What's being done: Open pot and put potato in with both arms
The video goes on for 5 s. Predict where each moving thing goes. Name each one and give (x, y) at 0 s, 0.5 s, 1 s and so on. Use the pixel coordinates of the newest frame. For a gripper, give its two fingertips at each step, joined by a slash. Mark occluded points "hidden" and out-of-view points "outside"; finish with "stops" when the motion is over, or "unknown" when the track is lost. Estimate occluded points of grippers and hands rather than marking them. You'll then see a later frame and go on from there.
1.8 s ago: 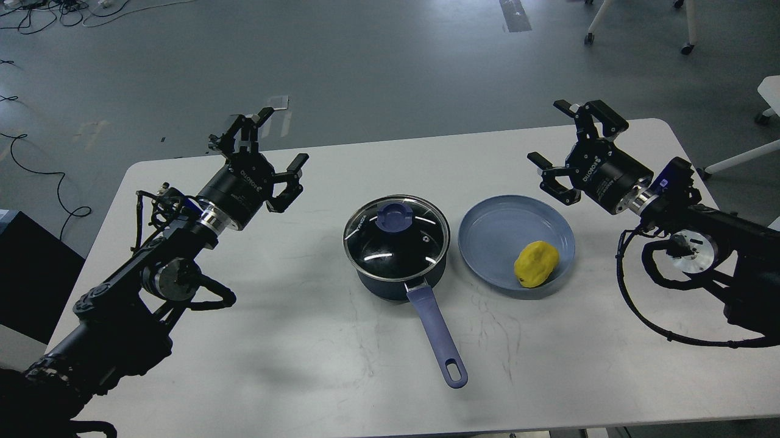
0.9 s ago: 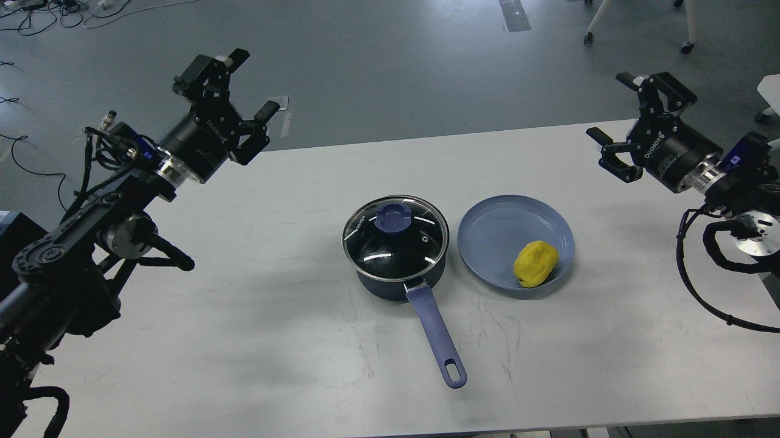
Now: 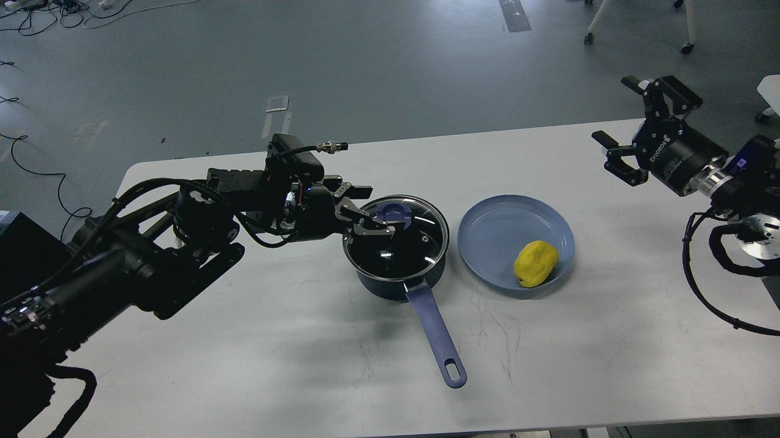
glass lid with blue knob: (396, 237) (396, 237) (396, 237) (396, 229) (396, 215) (283, 234) (224, 271) (223, 281) stops
robot's left gripper: (406, 225)/(377, 194) (414, 233)/(385, 201) (418, 235)/(388, 205) (419, 229)/(399, 208) (420, 210)/(409, 197) (275, 201)/(262, 191) (237, 261)/(223, 253) (234, 268)/(215, 259) (239, 260)/(202, 248) (241, 105)/(241, 144) (201, 105)/(226, 148)
robot's right gripper: (628, 78)/(598, 128) (629, 76)/(599, 127) (628, 78)/(598, 129) (628, 79)/(598, 129) (627, 79)/(597, 130) (626, 79)/(596, 130) (625, 81)/(596, 131) (627, 80)/(598, 130) (627, 80)/(597, 130) (639, 59)/(609, 113) (610, 91)/(603, 139)

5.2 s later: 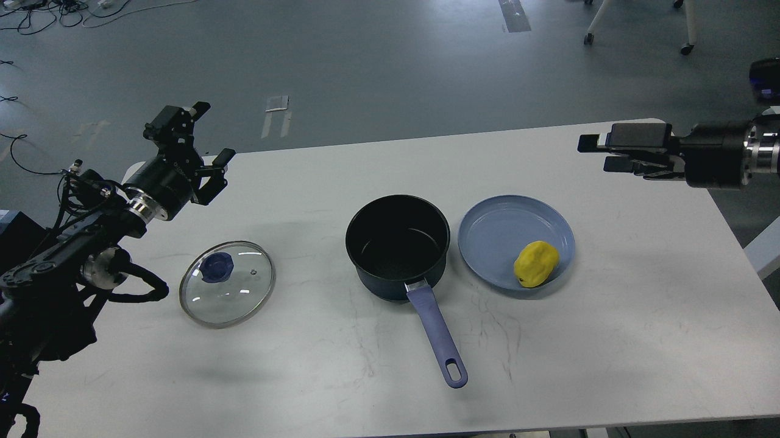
yellow potato: (536, 264) (536, 264) (536, 264) (537, 264) (539, 265) (539, 265) (539, 263) (534, 232) (457, 211) (406, 224) (404, 243)
robot's right gripper: (584, 136)/(605, 161) (537, 214)/(571, 193) (528, 261)/(555, 228) (529, 271)/(556, 239) (521, 272)/(548, 241) (523, 277)/(550, 248) (529, 271)/(543, 255) (526, 244)/(543, 227) (445, 210)/(465, 198) (395, 223)/(419, 212) (389, 230)/(423, 213)

